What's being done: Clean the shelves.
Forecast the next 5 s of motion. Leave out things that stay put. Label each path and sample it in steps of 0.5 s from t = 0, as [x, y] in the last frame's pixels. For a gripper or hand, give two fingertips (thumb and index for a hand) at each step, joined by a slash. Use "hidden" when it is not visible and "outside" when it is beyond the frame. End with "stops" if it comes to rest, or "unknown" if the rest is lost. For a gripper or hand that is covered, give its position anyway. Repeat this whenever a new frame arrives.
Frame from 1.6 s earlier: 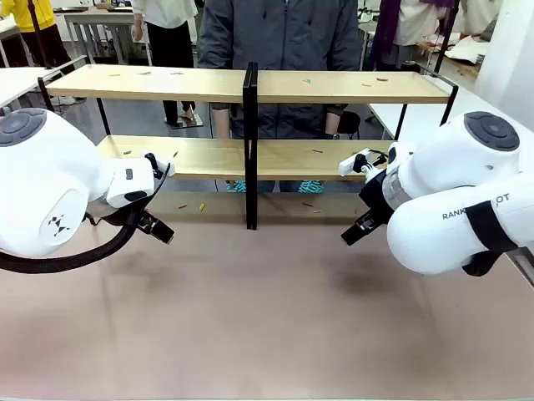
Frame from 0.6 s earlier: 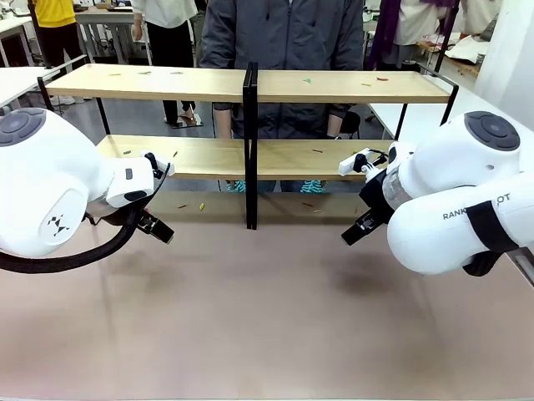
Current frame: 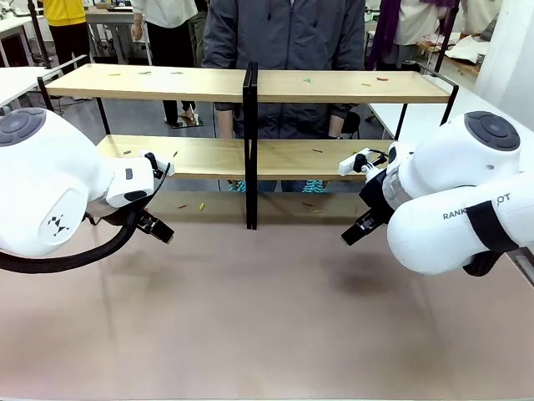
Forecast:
turquoise microfiber duster: [236, 180] [237, 180] [238, 180] [239, 180] [252, 161] [279, 66] [255, 10] [237, 2] [217, 6] [198, 11] [197, 19]
hand on the left: [236, 173]/[232, 183] [237, 173]/[233, 183] [237, 173]/[234, 183] [238, 173]/[234, 182] [248, 150]/[245, 161] [279, 62]/[277, 71] [269, 0]/[277, 4] [234, 1]/[225, 0] [233, 8]/[223, 8] [232, 15]/[222, 17] [232, 22]/[221, 26]
robot's left gripper: [168, 240]/[139, 222] [169, 238]/[140, 220] [143, 128]/[108, 100] [26, 57]/outside [23, 64]/outside [43, 73]/outside stops
robot's right gripper: [373, 221]/[346, 240] [373, 220]/[345, 239] [423, 139]/[384, 145] [508, 87]/[459, 93] [497, 98]/[448, 104] [493, 99]/[445, 105] [494, 94]/[445, 100] [499, 71]/[448, 72] [489, 76]/[439, 76] [476, 84]/[427, 85] [464, 89]/[415, 90]

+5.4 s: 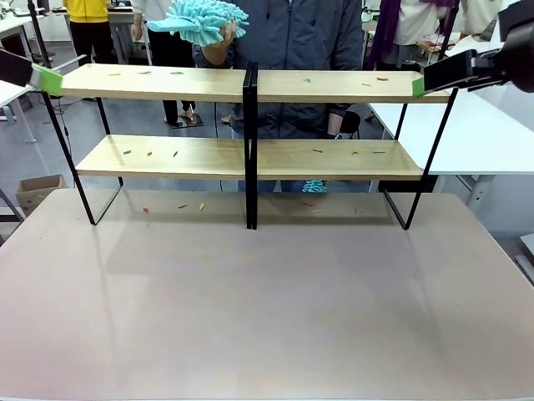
hand on the left: [234, 24]/[223, 28] [236, 22]/[226, 28] [236, 21]/[226, 28] [234, 21]/[224, 27] [232, 20]/[221, 25] [231, 18]/[220, 24] [230, 17]/[219, 22] [229, 75]/[223, 81] [227, 148]/[229, 156] [229, 181]/[229, 189] [238, 175]/[233, 183]
hand on the right: [321, 173]/[325, 183] [321, 173]/[325, 183] [321, 173]/[325, 183] [321, 173]/[325, 183] [322, 173]/[325, 183] [322, 173]/[325, 183] [323, 173]/[326, 183] [326, 176]/[329, 186] [329, 179]/[332, 189] [326, 183]/[331, 192] [317, 177]/[322, 185]
robot's left gripper: [55, 83]/[15, 63] [108, 51]/[107, 77] [114, 52]/[114, 91] outside/[164, 39] outside/[183, 44] [184, 14]/[184, 23] [183, 16]/[182, 31] [171, 21]/[170, 27] outside outside outside

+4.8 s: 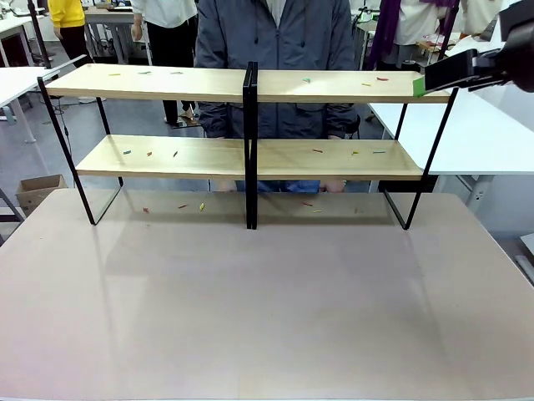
turquoise microfiber duster: hidden hidden hidden [24, 80] [68, 327] [58, 347] [150, 272] [198, 294] [227, 302] [268, 272] [282, 236]
turquoise microfiber duster: hidden hidden hidden [286, 50] [283, 37] [307, 46] [340, 48] [340, 58] [336, 47] [299, 20] [288, 171]
green, yellow and red scraps: [352, 81] [352, 81] [352, 81] [352, 81] [353, 81] [363, 81] [375, 83] [370, 190] [354, 264] stops
hand on the left: [232, 185]/[226, 193] [248, 159]/[243, 169] [256, 108]/[251, 119] [258, 48]/[253, 61] [267, 22]/[260, 40] [284, 27]/[279, 43] [313, 36]/[297, 40] [308, 41]/[293, 47] [295, 33]/[284, 42] [262, 30]/[259, 40] [245, 134]/[240, 145]
hand on the right: [322, 185]/[328, 193] [310, 163]/[313, 174] [323, 160]/[326, 171] [346, 167]/[349, 177] [341, 165]/[345, 176] [342, 165]/[345, 176] [342, 165]/[345, 176] [342, 165]/[345, 176] [340, 165]/[344, 176] [340, 167]/[343, 178] [329, 176]/[329, 185]
robot's left gripper: outside outside outside outside outside outside [65, 305]/[64, 301] [192, 324]/[188, 321] [191, 324]/[187, 321] [239, 293]/[234, 292] [269, 261]/[264, 261]

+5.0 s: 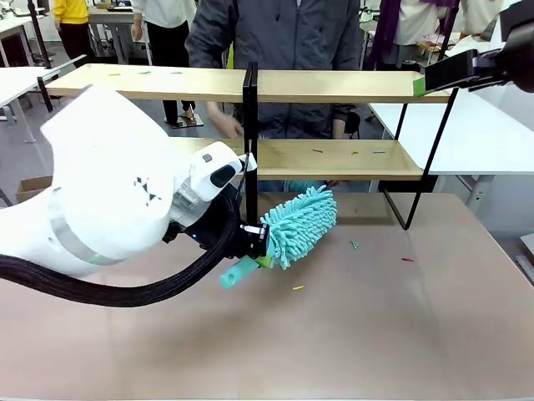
turquoise microfiber duster: [282, 236] [273, 233] [264, 230] [278, 227] [292, 224] [304, 223] [324, 225] [346, 237] [347, 257] [346, 251] [307, 248]
turquoise microfiber duster: [288, 171] hidden hidden hidden [204, 23] [190, 31] [133, 39] [85, 44] [133, 36] hidden hidden
green, yellow and red scraps: [354, 264] [354, 264] [354, 264] [354, 264] [354, 264] [354, 264] [354, 264] [355, 266] [357, 278] [359, 287] [360, 289]
yellow and green scraps: [145, 74] [145, 74] [145, 74] [145, 74] [145, 74] [144, 74] hidden [74, 280] stops
red, yellow and green scraps: [325, 209] [325, 209] [325, 209] [329, 209] [332, 210] [339, 210] [355, 213] [389, 226] [408, 235] [411, 246] [412, 252]
hand on the left: [245, 134]/[240, 145] [234, 155]/[229, 166] [222, 177]/[217, 187] [206, 108]/[202, 120] [190, 39]/[186, 53] [179, 11]/[169, 25] [132, 8]/[116, 19] [85, 17]/[69, 21] [117, 23]/[109, 34] [193, 110]/[189, 123] [224, 174]/[220, 184]
hand on the right: [329, 176]/[329, 185] [329, 180]/[331, 188] [329, 183]/[333, 191] [325, 179]/[328, 188] [322, 175]/[324, 185] [324, 174]/[326, 184] [324, 173]/[326, 183] [321, 172]/[324, 182] [317, 173]/[320, 183] [315, 177]/[317, 186] [315, 182]/[319, 190]
robot's left gripper: [269, 261]/[264, 261] [264, 254]/[259, 254] [258, 257]/[253, 258] [264, 247]/[259, 248] [283, 250]/[277, 250] [298, 249]/[293, 250] [319, 247]/[314, 248] [338, 257]/[333, 257] [321, 278]/[316, 276] [312, 268]/[308, 266] [241, 275]/[239, 273]

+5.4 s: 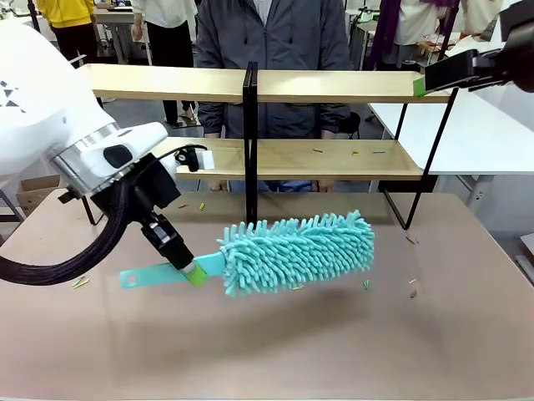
turquoise microfiber duster: [252, 259] [207, 215] [33, 94] hidden hidden hidden hidden hidden [19, 112] [40, 241] [52, 253]
turquoise microfiber duster: hidden [232, 168] [229, 113] [211, 115] [181, 120] [120, 131] [110, 155] [192, 119] [209, 148] hidden hidden
teal and red scraps: hidden hidden [150, 154] [150, 154] [150, 154] hidden [74, 243] [74, 243] [74, 243] hidden hidden
hand on the left: [225, 183]/[220, 190] [225, 152]/[221, 162] [217, 75]/[209, 85] [210, 76]/[201, 86] [195, 83]/[184, 92] [147, 92]/[132, 99] [135, 118]/[118, 119] [184, 96]/[172, 106] [203, 131]/[198, 140] [233, 182]/[228, 191] [226, 184]/[221, 192]
hand on the right: [315, 184]/[320, 192] [317, 179]/[318, 187] [323, 165]/[325, 176] [332, 163]/[335, 174] [337, 163]/[341, 174] [335, 165]/[339, 176] [332, 167]/[334, 178] [316, 175]/[315, 184] [315, 179]/[314, 187] [321, 182]/[323, 190] [329, 183]/[333, 192]
robot's left gripper: [201, 278]/[199, 276] [159, 243]/[158, 241] outside outside outside outside outside outside outside outside outside

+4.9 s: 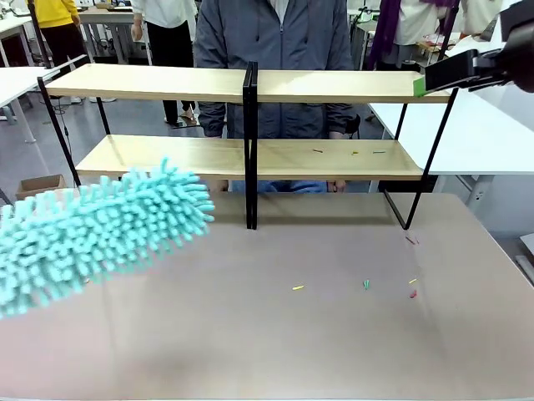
turquoise microfiber duster: [46, 252] [86, 253] [161, 242] [161, 242] [178, 239] [172, 231] [167, 223] [141, 219] [102, 215] [93, 208] [93, 204]
turquoise microfiber duster: hidden hidden [289, 114] [293, 119] [338, 125] [357, 129] [377, 133] [388, 130] [351, 120] [281, 153] [234, 179]
red, yellow and green scraps: [351, 152] [351, 152] [351, 152] [351, 152] [366, 155] [384, 160] [402, 165] hidden [413, 211] stops
red and yellow scraps: hidden hidden [177, 208] [177, 208] [177, 208] [168, 208] [159, 208] hidden hidden hidden hidden
hand on the left: [225, 185]/[219, 193] [233, 166]/[228, 174] [252, 89]/[244, 99] [291, 88]/[282, 98] [327, 98]/[319, 109] [345, 103]/[337, 114] [363, 108]/[354, 119] [363, 109]/[354, 119] [323, 109]/[316, 118] [271, 146]/[265, 155] [237, 173]/[232, 183]
hand on the right: [329, 184]/[334, 192] [328, 179]/[330, 188] [326, 165]/[330, 176] [343, 162]/[346, 173] [345, 159]/[348, 170] [343, 160]/[346, 171] [342, 161]/[345, 172] [341, 161]/[344, 172] [341, 162]/[344, 173] [332, 173]/[333, 182] [325, 180]/[325, 190]
robot's left gripper: outside [14, 287]/[14, 286] [128, 264]/[125, 263] [130, 266]/[127, 265] [153, 264]/[148, 264] [159, 242]/[155, 243] [157, 245]/[153, 246] [128, 244]/[122, 245] [87, 248]/[81, 249] [84, 224]/[78, 226] [94, 217]/[88, 219]

